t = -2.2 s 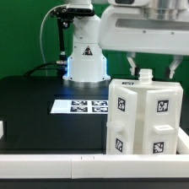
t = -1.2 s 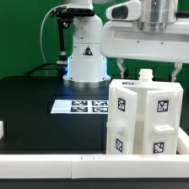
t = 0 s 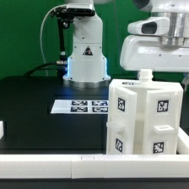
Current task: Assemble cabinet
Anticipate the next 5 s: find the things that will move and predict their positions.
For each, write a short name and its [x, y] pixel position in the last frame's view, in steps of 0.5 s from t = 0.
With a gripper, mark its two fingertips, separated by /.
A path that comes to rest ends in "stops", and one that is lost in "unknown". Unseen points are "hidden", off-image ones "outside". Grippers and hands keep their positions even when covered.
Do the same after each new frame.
white rectangular cabinet top: hidden hidden hidden hidden hidden hidden hidden hidden [92, 111] [68, 111] [49, 118]
gripper: [146, 90]/[179, 91] [144, 96]/[171, 94] [149, 98]/[167, 94] [152, 101]/[160, 96] [164, 106]/[158, 101] [159, 111]/[158, 105] [156, 113]/[156, 108] [138, 104]/[136, 98] [94, 112]/[95, 104] [78, 111]/[81, 102] [47, 122]/[54, 110]

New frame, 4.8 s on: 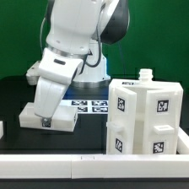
white rectangular cabinet top: [49, 117] [49, 119] [49, 120] [49, 121] [49, 121] [50, 121] stops
gripper: [48, 119]/[54, 108] [46, 121]/[53, 110] [44, 124]/[55, 108] [38, 117]/[56, 104] [36, 117]/[55, 103] [26, 120]/[53, 108] [27, 120]/[54, 108] [33, 120]/[61, 110] [36, 119]/[58, 111] stops

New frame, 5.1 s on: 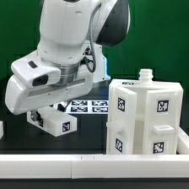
white rectangular cabinet top: [51, 120] [54, 115] [53, 101] [51, 108] [48, 116] [46, 122] stops
gripper: [37, 118]/[57, 112] [40, 112]/[61, 106] [38, 99]/[60, 93] [35, 95]/[57, 89] [32, 108]/[54, 102] [31, 119]/[52, 113] [26, 118]/[57, 109] [21, 111]/[53, 102] [10, 110]/[43, 104] [12, 108]/[45, 105] [19, 111]/[54, 106]

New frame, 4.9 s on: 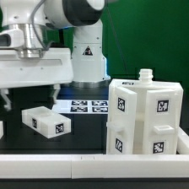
gripper: [10, 109]/[45, 105] [45, 118]/[80, 111] [27, 110]/[62, 102] outside/[31, 102] [8, 76]/[48, 72] outside/[36, 69] [2, 84]/[39, 75] [20, 123]/[57, 113] [16, 128]/[54, 120] [24, 122]/[58, 116] [27, 117]/[61, 113]

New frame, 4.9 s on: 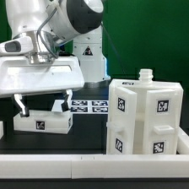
gripper: [27, 116]/[61, 112] [38, 109]/[69, 108] [46, 109]/[74, 108] [62, 114]/[86, 113] [69, 117]/[91, 113] [50, 119]/[71, 115] [48, 116]/[69, 112] [46, 117]/[67, 112] [45, 117]/[67, 112] [52, 128]/[75, 122] [57, 127]/[82, 121]

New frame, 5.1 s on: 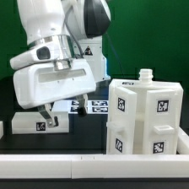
white rectangular cabinet top: [41, 123] [41, 123] [41, 123] [41, 123] [41, 123] [41, 123] [35, 122] [27, 106] [33, 88] [47, 80] [47, 80]
gripper: [56, 127]/[80, 120] [53, 126]/[75, 107] [53, 125]/[69, 107] [49, 128]/[62, 110] [45, 132]/[52, 116] [47, 131]/[51, 120] [47, 131]/[50, 120] [20, 109]/[33, 104] [30, 91]/[48, 89] [32, 85]/[53, 85] [32, 85]/[53, 85]

